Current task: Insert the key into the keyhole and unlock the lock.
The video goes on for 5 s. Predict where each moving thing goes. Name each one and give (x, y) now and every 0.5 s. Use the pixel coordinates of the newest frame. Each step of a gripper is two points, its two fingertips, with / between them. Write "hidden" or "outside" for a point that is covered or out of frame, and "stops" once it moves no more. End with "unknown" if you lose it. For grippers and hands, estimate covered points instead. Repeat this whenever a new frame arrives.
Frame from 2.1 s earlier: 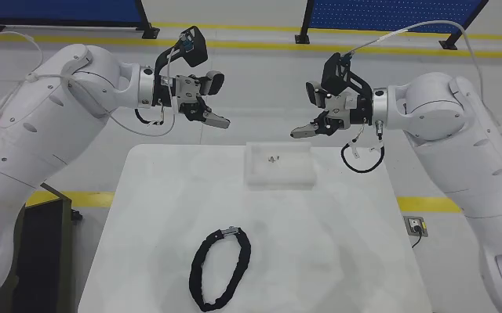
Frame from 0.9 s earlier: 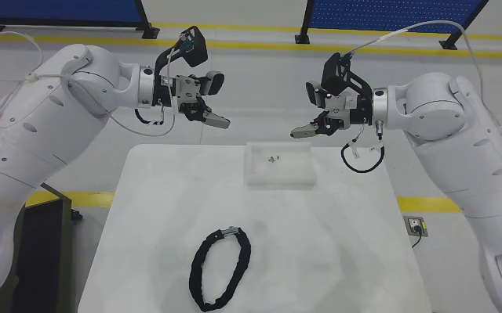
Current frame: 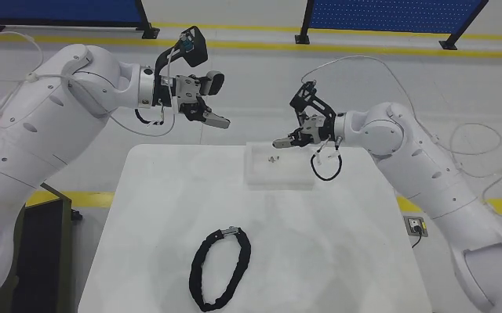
robot's right gripper: (273, 147)/(293, 118) (256, 148)/(285, 128) (252, 154)/(282, 140) (252, 154)/(282, 141) (252, 160)/(283, 147) (251, 170)/(282, 156) (262, 162)/(280, 156) (263, 162)/(275, 158) (267, 161)/(272, 159) stops

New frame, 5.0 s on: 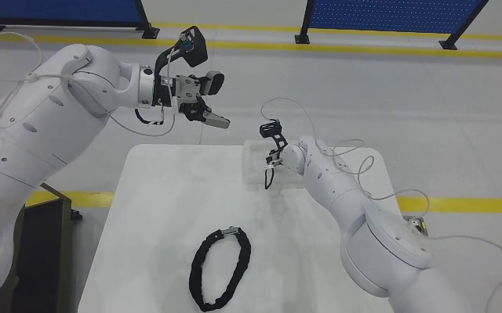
small silver key: hidden hidden hidden hidden (262, 155) (283, 169) (305, 167) (309, 168) stops
robot's left gripper: (221, 81)/(230, 126) (221, 81)/(230, 126) (221, 81)/(230, 126) (221, 81)/(230, 126) (221, 81)/(230, 126) (221, 81)/(230, 126) (221, 81)/(230, 126) (221, 81)/(230, 126) (223, 125)/(229, 168) (216, 169)/(219, 209) (217, 180)/(218, 221)
robot's right gripper: (269, 158)/(269, 158) (272, 152)/(273, 152) (264, 148)/(264, 148) (258, 144)/(258, 144) (260, 156)/(260, 155) (286, 170)/(286, 170) (310, 170)/(311, 169) stops

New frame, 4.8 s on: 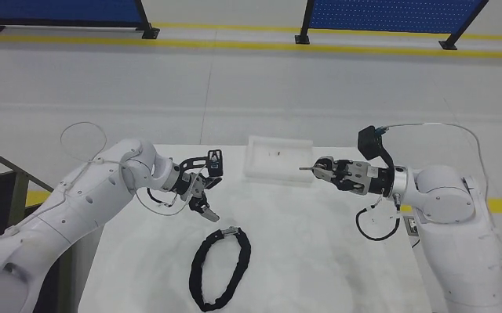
small silver key: (310, 168) (310, 168) (310, 168) (310, 168) (310, 168) (310, 168) (310, 168) (310, 168) (310, 168) (302, 177) (288, 196)
black fabric-covered chain lock: (220, 268) (220, 268) (220, 268) (220, 268) (220, 268) (220, 268) (220, 268) (220, 268) (221, 267) (220, 259) (231, 242)
robot's left gripper: (217, 180)/(218, 220) (217, 180)/(218, 221) (227, 187)/(225, 232) (230, 204)/(221, 250) (229, 206)/(221, 251) (227, 206)/(226, 251) (224, 208)/(228, 253) (229, 216)/(232, 242) (233, 226)/(233, 227) (236, 219)/(236, 220) (248, 210)/(248, 211)
robot's right gripper: (311, 170)/(311, 169) (311, 170)/(311, 169) (311, 170)/(311, 169) (311, 170)/(311, 169) (311, 170)/(311, 169) (311, 170)/(311, 169) (311, 170)/(311, 169) (311, 170)/(311, 169) (311, 170)/(311, 169) (304, 176)/(305, 175) (286, 201)/(286, 200)

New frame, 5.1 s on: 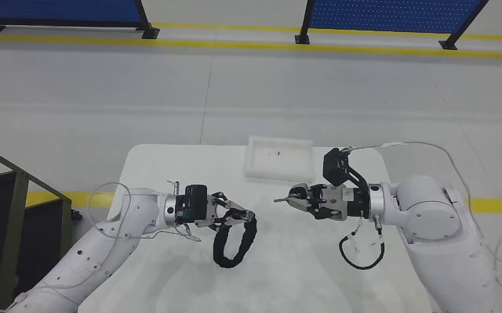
small silver key: (285, 200) (285, 200) (283, 207) (283, 216) (281, 202) (282, 194) stops
black fabric-covered chain lock: (235, 238) (240, 228) (239, 221) (255, 213) (259, 206) (260, 204) (260, 204) (260, 204) (262, 205) (265, 206) (266, 208)
robot's left gripper: (249, 208)/(249, 209) (249, 206)/(249, 207) (249, 195)/(249, 196) (260, 192)/(261, 193) (270, 186)/(271, 187) (270, 181)/(270, 182) (270, 181)/(270, 182) (271, 182)/(271, 183) (273, 183)/(273, 184) (276, 183)/(276, 184) (278, 185)/(279, 185)
robot's right gripper: (286, 201)/(286, 200) (286, 201)/(286, 200) (283, 209)/(283, 208) (282, 218)/(282, 216) (280, 203)/(280, 202) (281, 195)/(282, 194) (282, 194)/(283, 193) (283, 195)/(283, 194) (283, 195)/(284, 194) (282, 195)/(283, 195) (279, 199)/(280, 198)

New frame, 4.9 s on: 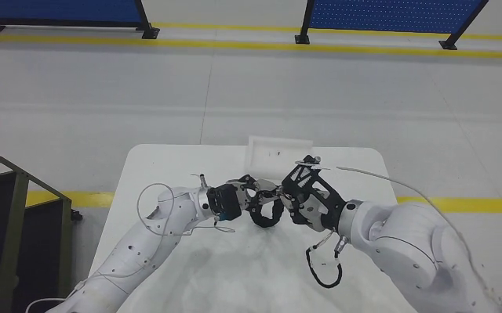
small silver key: (283, 195) (284, 196) (286, 197) (287, 198) (288, 198) (289, 199) (291, 203) (292, 206) (288, 203) (275, 206) (262, 208)
black fabric-covered chain lock: (267, 207) (264, 211) (261, 214) (259, 215) (256, 215) (254, 215) (255, 219) (258, 223) (257, 224) (254, 230) (251, 235)
robot's left gripper: (278, 184)/(278, 185) (279, 185)/(279, 186) (277, 188)/(277, 189) (275, 198)/(275, 199) (273, 194)/(273, 195) (272, 193)/(272, 194) (272, 201)/(272, 202) (278, 207)/(278, 207) (277, 203)/(277, 204) (265, 199)/(265, 200) (246, 210)/(246, 210)
robot's right gripper: (279, 198)/(280, 197) (271, 205)/(287, 188) (282, 232)/(307, 182) (299, 245)/(310, 185) (299, 245)/(310, 185) (298, 243)/(303, 179) (289, 224)/(292, 190) (289, 205)/(289, 204) (292, 198)/(293, 196) (292, 218)/(301, 184) (295, 231)/(306, 178)

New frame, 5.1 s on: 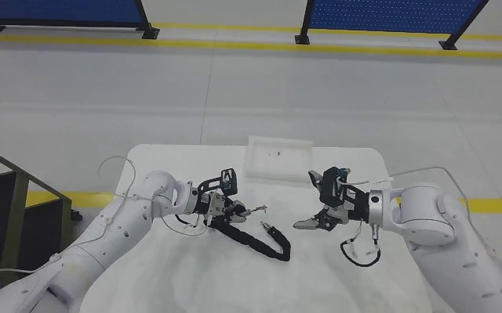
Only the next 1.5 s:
robot's left gripper: (245, 212)/(245, 213) (246, 167)/(251, 206) (239, 107)/(244, 157) (227, 64)/(239, 113)
robot's right gripper: (294, 230)/(305, 177) (291, 215)/(296, 164) (296, 166)/(302, 121) (302, 128)/(309, 84)

